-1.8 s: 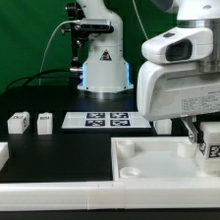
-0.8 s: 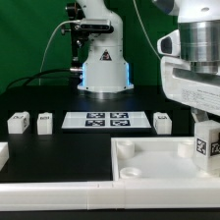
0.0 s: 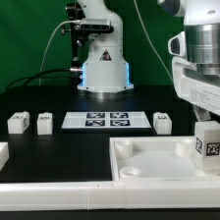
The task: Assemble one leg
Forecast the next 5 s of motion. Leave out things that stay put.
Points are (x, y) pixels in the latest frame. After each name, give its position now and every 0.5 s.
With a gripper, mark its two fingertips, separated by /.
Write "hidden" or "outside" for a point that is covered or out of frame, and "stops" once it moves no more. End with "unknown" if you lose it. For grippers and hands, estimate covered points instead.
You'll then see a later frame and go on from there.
gripper: (209, 133)/outside (199, 138)/outside (192, 144)/outside (193, 147)/outside (201, 145)/(218, 141) (200, 145)/(218, 141) (199, 143)/(218, 145) (205, 141)/(218, 147) (210, 141)/outside (202, 138)/outside (191, 143)/outside

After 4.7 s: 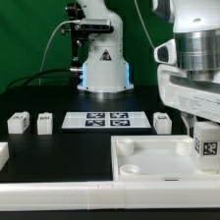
gripper: (198, 139)/outside (188, 145)/outside (180, 149)/outside (180, 150)/outside (191, 148)/(210, 145) (192, 147)/(212, 146) (197, 144)/(214, 149) (205, 142)/(216, 150) (203, 139)/outside (199, 139)/outside (191, 143)/outside

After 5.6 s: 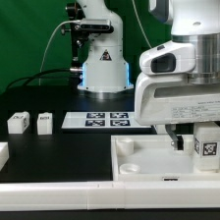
gripper: (182, 150)/outside (181, 151)/outside (193, 149)/(210, 146) (194, 148)/(213, 147) (198, 147)/(215, 150) (201, 145)/(212, 152) (202, 144)/(213, 153) (194, 141)/outside (183, 145)/outside (180, 149)/outside (185, 149)/(218, 148)

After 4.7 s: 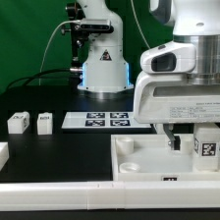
gripper: (180, 149)/outside (193, 149)/(211, 148) (194, 148)/(212, 149) (198, 146)/(214, 151) (202, 145)/(210, 152) (205, 145)/(207, 152) (204, 140)/(213, 157) (195, 141)/outside (182, 143)/outside (178, 146)/outside (180, 146)/(217, 146)

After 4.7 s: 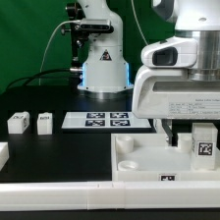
gripper: (178, 145)/outside (185, 146)/(213, 146) (189, 146)/(209, 147) (195, 143)/(213, 148) (203, 141)/(212, 148) (205, 141)/(210, 149) (196, 138)/(215, 154) (182, 141)/(218, 153) (174, 144)/(218, 148) (175, 145)/(217, 145) (182, 146)/(209, 145)

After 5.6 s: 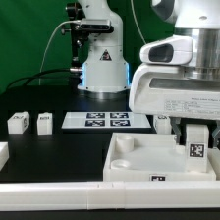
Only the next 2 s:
white table leg with tags: (197, 148) (187, 147) (171, 143) stops
white square tabletop: (159, 158) (152, 156) (143, 149) (143, 153) (143, 153)
gripper: (186, 145)/(206, 146) (179, 143)/(198, 148) (163, 137)/(176, 145) (159, 134)/(186, 151) (158, 134)/(186, 151)

